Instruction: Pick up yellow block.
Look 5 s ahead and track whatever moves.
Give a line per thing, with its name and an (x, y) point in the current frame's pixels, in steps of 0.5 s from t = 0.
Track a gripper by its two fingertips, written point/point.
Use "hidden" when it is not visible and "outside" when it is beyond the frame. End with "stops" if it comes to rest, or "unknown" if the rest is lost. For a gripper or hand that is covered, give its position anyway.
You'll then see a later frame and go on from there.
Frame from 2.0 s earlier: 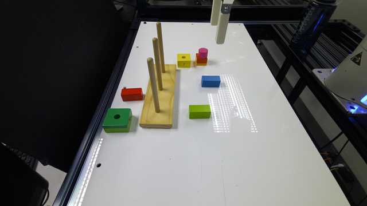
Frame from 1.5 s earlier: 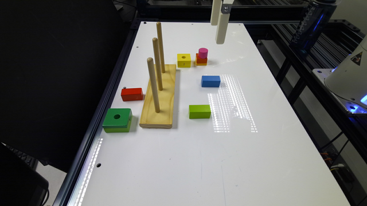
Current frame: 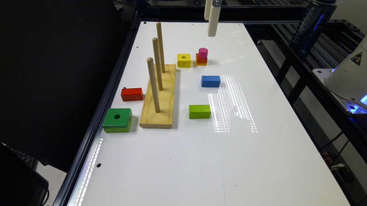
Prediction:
white robot gripper: (212, 36)/(207, 19) (206, 32)/(202, 16) (204, 24)/(200, 11) (200, 18)/(197, 5) (196, 13)/(193, 2) (194, 24)/(192, 12) (193, 29)/(190, 17) (193, 39)/(191, 27) (192, 44)/(191, 32) (192, 48)/(191, 36) (192, 52)/(190, 40)

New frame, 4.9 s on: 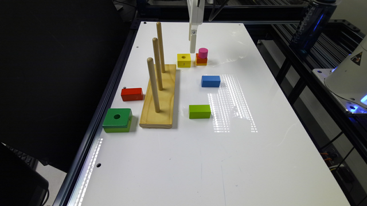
white robot gripper: (192, 52)/(190, 40) (190, 53)/(189, 41) (189, 54)/(187, 42) (188, 59)/(186, 46) (186, 63)/(185, 51) (185, 67)/(184, 54) (183, 67)/(182, 55) (182, 68)/(181, 55) stops

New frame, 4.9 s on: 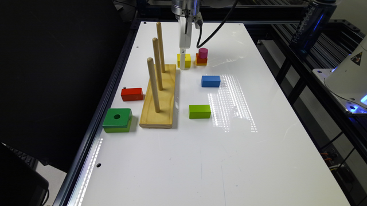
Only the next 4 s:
yellow block with hole: (184, 60) (184, 60) (184, 60) (184, 60) (183, 58) (183, 53) (183, 45) (184, 36) (184, 27)
white robot gripper: (182, 69)/(182, 58) (182, 68)/(182, 60) (182, 68)/(182, 60) (182, 68)/(182, 60) (182, 66)/(181, 58) (181, 61)/(181, 52) (181, 53)/(181, 45) (182, 45)/(182, 36) (182, 36)/(182, 28)

